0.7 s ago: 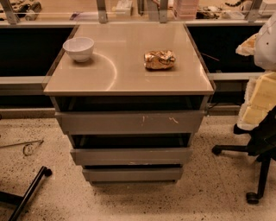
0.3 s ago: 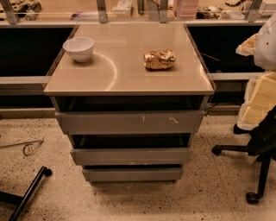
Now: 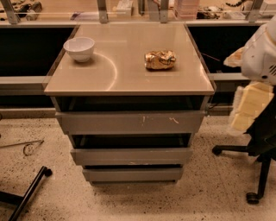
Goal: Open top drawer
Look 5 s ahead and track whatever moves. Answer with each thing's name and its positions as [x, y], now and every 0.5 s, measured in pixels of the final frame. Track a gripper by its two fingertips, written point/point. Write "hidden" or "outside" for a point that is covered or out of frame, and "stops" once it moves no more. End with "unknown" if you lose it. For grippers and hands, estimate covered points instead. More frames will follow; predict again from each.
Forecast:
robot gripper: [224, 63]/[233, 133] [196, 92]/[209, 151] [186, 103]/[199, 158] [182, 108]/[194, 163] [176, 114]/[187, 166] [173, 113]/[181, 163] [172, 104]/[177, 155] [173, 102]/[176, 151] [171, 103]/[173, 149] [168, 103]/[170, 148] [168, 104]/[171, 149]

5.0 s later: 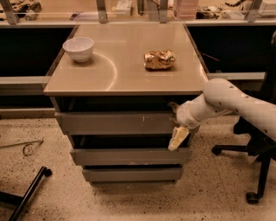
gray top drawer: [130, 118] [130, 119] [130, 119] [129, 120] [129, 120] [129, 121] [129, 125] [129, 128] [129, 129] [129, 136] [129, 136]
robot gripper: [168, 104]/[171, 149] [168, 106]/[170, 151] [167, 107]/[170, 152] [167, 108]/[170, 153] [167, 109]/[170, 155] [167, 111]/[171, 157] [166, 116]/[171, 163] [166, 123]/[172, 170] [169, 126]/[174, 179] [174, 139]/[179, 194] [174, 141]/[179, 197]

